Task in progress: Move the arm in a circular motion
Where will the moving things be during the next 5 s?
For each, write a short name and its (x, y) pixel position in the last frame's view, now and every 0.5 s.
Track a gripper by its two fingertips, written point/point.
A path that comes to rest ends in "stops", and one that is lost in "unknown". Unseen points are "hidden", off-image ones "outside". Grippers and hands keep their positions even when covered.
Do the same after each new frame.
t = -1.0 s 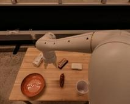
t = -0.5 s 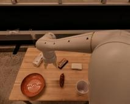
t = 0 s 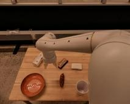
robot's right gripper: (45, 69)/(58, 68) (45, 69)/(58, 68) (45, 69)/(58, 68) (44, 70)/(57, 67) (40, 79)/(55, 76) (55, 86)/(71, 85) (71, 75)/(85, 77) (72, 60)/(84, 61) (60, 54)/(71, 54) (43, 59)/(55, 56) (31, 70)/(44, 64)

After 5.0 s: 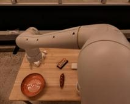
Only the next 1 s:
robot's right gripper: (31, 70)/(44, 64) (34, 86)/(48, 78) (49, 86)/(63, 80)

